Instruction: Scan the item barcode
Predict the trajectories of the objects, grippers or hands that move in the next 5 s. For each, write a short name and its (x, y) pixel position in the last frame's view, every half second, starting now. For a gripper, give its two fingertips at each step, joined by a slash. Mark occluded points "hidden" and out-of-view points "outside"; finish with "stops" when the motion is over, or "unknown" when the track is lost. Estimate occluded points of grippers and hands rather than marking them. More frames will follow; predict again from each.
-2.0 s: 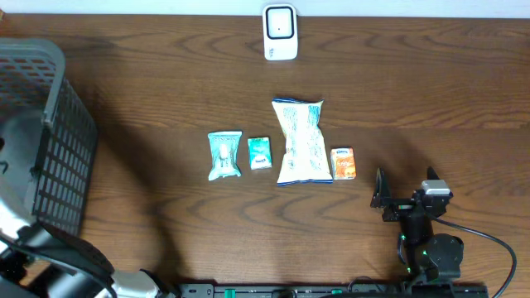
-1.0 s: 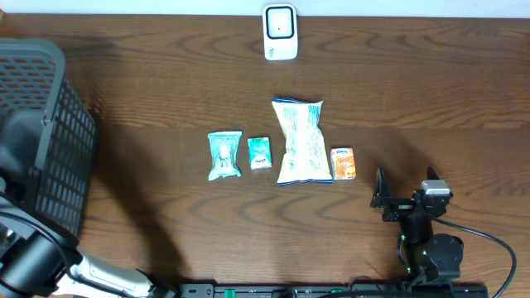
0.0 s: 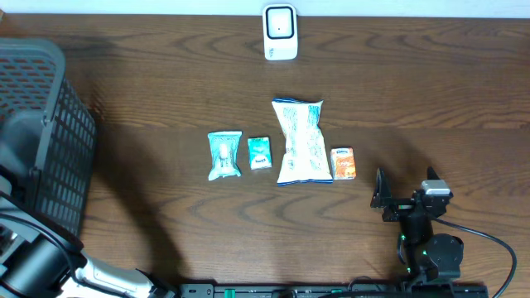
left gripper: outside outside (30, 161)/(45, 174) (28, 164)/(42, 176) (26, 168)/(39, 178) outside outside outside (166, 86)/(176, 108) (228, 124)/(232, 144) (235, 119)/(235, 139)

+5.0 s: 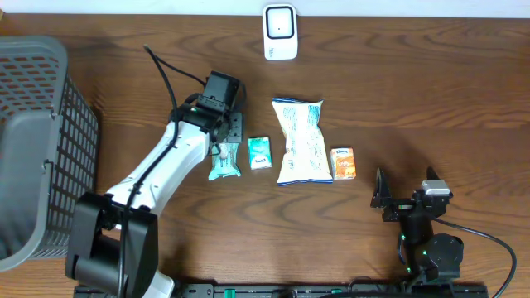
orange tissue pack: (343, 163) (343, 163) (343, 163) (343, 163) (343, 163) (343, 163) (343, 163) (343, 163) (345, 163) (354, 161) (355, 158)
left gripper: (235, 119)/(235, 139) (258, 118)/(256, 138) (270, 116)/(268, 143) (176, 106)/(184, 137) (172, 107)/(181, 138) stops
right gripper: (380, 168)/(431, 167) (380, 168)/(431, 167) (380, 168)/(431, 167) (380, 168)/(431, 167) (370, 170)/(418, 163) (354, 170)/(397, 156) (328, 162)/(352, 145) (326, 173)/(346, 143) (329, 176)/(344, 146) (350, 169)/(361, 144) (343, 151)/(356, 131)

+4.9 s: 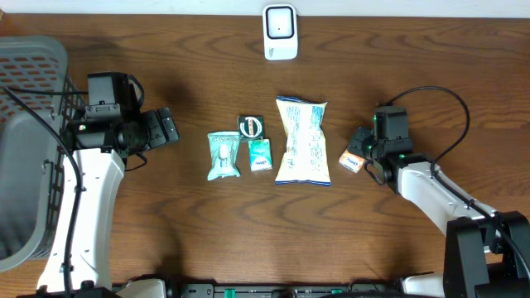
orange tissue pack: (355, 158) hidden hidden hidden hidden (367, 156) (367, 155) (364, 155) (360, 154) (357, 153) (353, 152)
right gripper: (349, 150)/(362, 131) (320, 155)/(333, 134) (335, 170)/(342, 147) (340, 169)/(346, 146) (344, 168)/(350, 145) (353, 150)/(361, 137) (367, 158)/(372, 149) (370, 161)/(374, 154) (367, 160)/(371, 153) (363, 158)/(367, 151) (359, 156)/(363, 150)

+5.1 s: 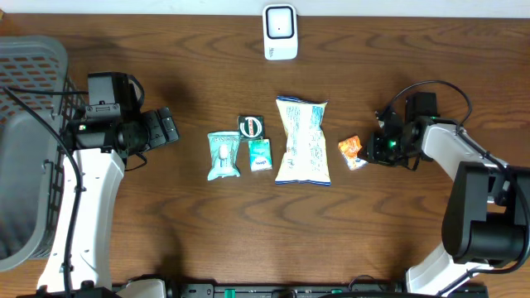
orange tissue pack: (353, 152) (355, 127) (357, 101) (350, 96) (333, 82) (312, 82) (294, 50) (282, 18) (287, 30) (283, 33) (282, 33)
right gripper: (359, 156)/(362, 150) (361, 133)/(363, 127) (364, 110)/(364, 105) (357, 106)/(356, 101) (342, 92)/(341, 87) (321, 94)/(320, 88) (299, 63)/(301, 56) (279, 24)/(287, 22) (283, 35)/(291, 33) (280, 38)/(289, 36) (279, 34)/(287, 31)

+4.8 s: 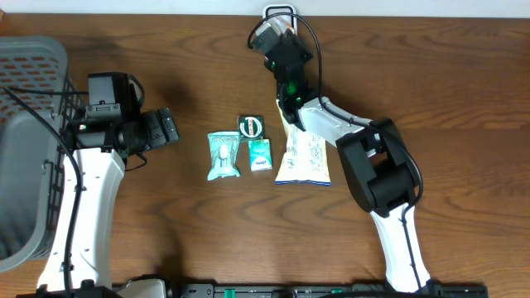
orange tissue pack: (282, 33) hidden hidden hidden hidden hidden hidden (393, 117) (401, 134) (407, 145) (407, 145)
right gripper: (280, 38)/(288, 36) (277, 27)/(285, 25) (275, 12)/(283, 9) (275, 22)/(283, 19) (272, 28)/(280, 25) (287, 43)/(295, 39) (331, 75)/(336, 69) (375, 107)/(378, 99) (389, 119)/(395, 104) (339, 110)/(351, 93) (292, 127)/(292, 106)

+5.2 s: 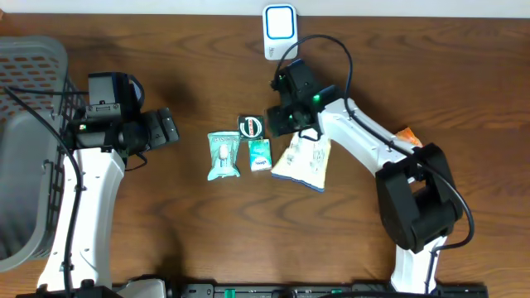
large white snack bag with blue edges: (308, 149) (321, 148) (321, 147) (308, 156) (300, 163) (313, 149) (327, 139) (328, 151) (329, 154) stops
left gripper: (169, 108)/(178, 139) (169, 108)/(178, 139) (169, 108)/(178, 139) (169, 108)/(178, 139) (169, 108)/(178, 139) (169, 108)/(178, 139) (168, 106)/(178, 137) (167, 104)/(179, 134) (228, 124)/(232, 152) (276, 130)/(277, 154) (287, 144)/(290, 166)
right gripper: (273, 134)/(268, 112) (311, 103)/(309, 78) (322, 124)/(328, 99) (305, 143)/(316, 116) (306, 151)/(317, 126) (321, 135)/(332, 118) (336, 126)/(347, 112) (341, 142)/(352, 127) (339, 143)/(350, 128) (335, 143)/(347, 127) (335, 143)/(347, 127)

